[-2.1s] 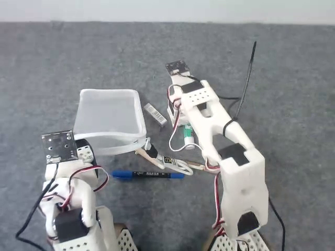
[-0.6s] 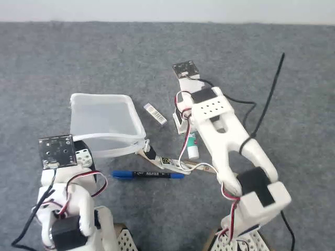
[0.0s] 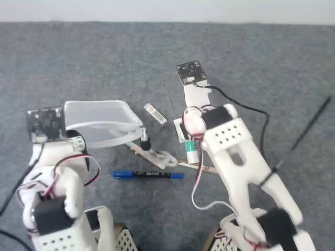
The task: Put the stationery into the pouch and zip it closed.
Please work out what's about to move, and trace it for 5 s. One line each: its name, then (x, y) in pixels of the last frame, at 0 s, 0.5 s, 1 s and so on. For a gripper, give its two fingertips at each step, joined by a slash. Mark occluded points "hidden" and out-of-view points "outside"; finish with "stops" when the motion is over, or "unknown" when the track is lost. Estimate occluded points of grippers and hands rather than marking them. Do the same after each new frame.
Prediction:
translucent zip pouch: (102, 124) (100, 123) (98, 121) (96, 120) (97, 120) (97, 120) (97, 120) (97, 120) (97, 121) (96, 119) (82, 115)
green and white glue stick: (191, 146) (170, 131) (150, 116) (130, 105) (114, 111) (110, 112) (105, 110) (107, 116) (97, 124) (97, 124) (91, 113)
left gripper: (71, 133)/(75, 132) (69, 128)/(73, 127) (67, 123)/(71, 122) (65, 118)/(69, 118) (65, 118)/(69, 118) (65, 118)/(69, 118) (65, 118)/(69, 118) (65, 118)/(69, 118) (65, 118)/(69, 118) (63, 116)/(67, 116) (50, 111)/(54, 110)
right gripper: (184, 138)/(196, 136) (161, 126)/(176, 119) (138, 113)/(156, 102) (117, 105)/(136, 90) (101, 110)/(119, 95) (97, 111)/(114, 97) (94, 109)/(110, 97) (98, 115)/(112, 102) (96, 121)/(109, 102) (113, 113)/(127, 96) (138, 91)/(155, 80)

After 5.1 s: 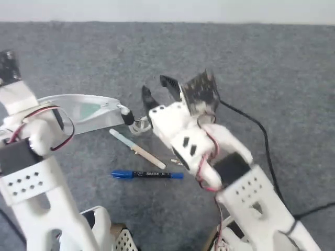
translucent zip pouch: (79, 115) (72, 114) stops
green and white glue stick: (89, 110) (82, 108) stops
eraser with barcode sleeve: hidden hidden hidden hidden hidden hidden (151, 119) (152, 120) (151, 116) (150, 112) (148, 109)
left gripper: (46, 109)/(50, 108) (39, 112)/(43, 111) stops
right gripper: (143, 86)/(161, 76) (146, 95)/(164, 86) (145, 108)/(165, 97) (144, 114)/(164, 104) (146, 118)/(164, 108) (147, 121)/(163, 111) (147, 121)/(157, 114) (147, 120)/(156, 114) (146, 119)/(156, 112) (146, 116)/(156, 109) (145, 114)/(156, 106)

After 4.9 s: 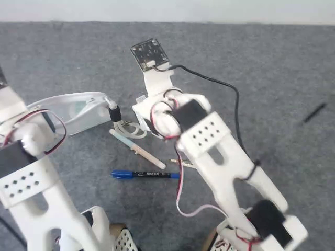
translucent zip pouch: (70, 114) (75, 116) (80, 119) (85, 121) (88, 121) (90, 121) (90, 121) (90, 121) (90, 120) (87, 122) (82, 122)
green and white glue stick: (80, 108) (84, 113) (89, 117) (93, 122) (94, 122) (95, 121) (95, 121) (95, 121) (95, 121) (93, 122) (90, 122)
eraser with barcode sleeve: (149, 109) (147, 108) (145, 106) (143, 105) (119, 115) (101, 115) (98, 117) (98, 118) (98, 120) (98, 122) (95, 123)
left gripper: (36, 112)/(40, 111) (42, 116)/(46, 115) (48, 119)/(52, 118) (53, 122)/(58, 121) (58, 121)/(62, 120) (59, 121)/(64, 120) (60, 121)/(64, 120) (59, 120)/(64, 119) (59, 120)/(63, 119) (55, 122)/(59, 121) (50, 124)/(55, 123)
right gripper: (146, 115)/(156, 107) (142, 112)/(154, 105) (138, 109)/(152, 102) (134, 107)/(151, 100) (110, 119)/(126, 108) (91, 115)/(105, 106) (86, 115)/(100, 103) (84, 116)/(98, 101) (82, 117)/(96, 99) (83, 116)/(96, 100) (93, 120)/(105, 103)

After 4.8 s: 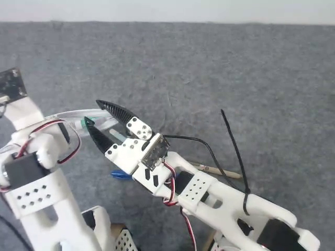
translucent zip pouch: (85, 123) (78, 122) (72, 121) stops
green and white glue stick: (92, 122) (87, 121) (82, 121) stops
eraser with barcode sleeve: (98, 123) (90, 124) (84, 124) stops
left gripper: (53, 123)/(57, 122) (47, 125)/(51, 124) (42, 127)/(46, 125) stops
right gripper: (84, 116)/(96, 100) (106, 125)/(118, 108) (128, 137)/(139, 119) (152, 161)/(162, 145) (172, 169)/(182, 154) (177, 170)/(187, 156) (180, 169)/(188, 157) (183, 165)/(188, 158) (183, 161)/(188, 155) (178, 157)/(183, 152) (171, 154)/(176, 148)

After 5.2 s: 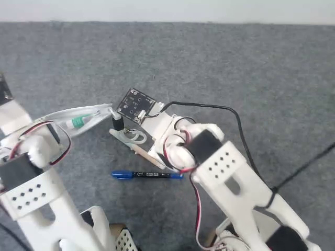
translucent zip pouch: (72, 121) (72, 121) (72, 121) (72, 121) (72, 121) (72, 121) (83, 121) (94, 121) stops
eraser with barcode sleeve: (84, 124) (84, 124) (84, 124) (84, 124) (84, 124) (84, 124) (91, 124) (98, 124) stops
beige pen: hidden hidden hidden (148, 133) (144, 121) (139, 113) (134, 119) (127, 126) (116, 128) (104, 130) (97, 129)
left gripper: (42, 127)/(46, 125) (42, 127)/(46, 125) (42, 127)/(46, 125) (42, 127)/(46, 125) (42, 127)/(46, 125) (42, 127)/(46, 125) (52, 124)/(56, 122) (62, 120)/(66, 119) stops
right gripper: (167, 153)/(173, 147) (158, 145)/(164, 139) (148, 138)/(156, 131) (139, 130)/(147, 123) (137, 114)/(145, 107) (141, 104)/(149, 96) (138, 115)/(146, 106) (132, 128)/(139, 119) (118, 132)/(125, 123) (105, 136)/(110, 127) (97, 145)/(104, 131)

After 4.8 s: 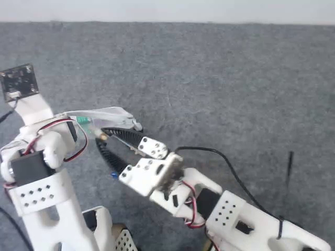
translucent zip pouch: (94, 122) (94, 121) (92, 122) (82, 123) (67, 124) (52, 125) (46, 126) stops
green and white glue stick: (87, 120) (87, 120) (87, 120) (78, 122) (65, 124) (51, 126) (46, 127) stops
beige pen: (97, 132) (97, 125) (95, 122) (84, 125) (68, 130) (52, 134) (46, 136) stops
left gripper: (62, 120)/(66, 119) (63, 121)/(67, 120) (60, 121)/(64, 120) (50, 124)/(54, 123) (36, 130)/(40, 128) (23, 135)/(26, 133) (17, 137)/(21, 134) stops
right gripper: (96, 138)/(102, 129) (98, 155)/(109, 133) (104, 165)/(116, 139) (110, 168)/(121, 141) (114, 168)/(125, 141) (119, 168)/(130, 140) (122, 162)/(134, 139) (125, 157)/(138, 138) (129, 156)/(141, 139) (133, 154)/(144, 142) (144, 152)/(149, 146)

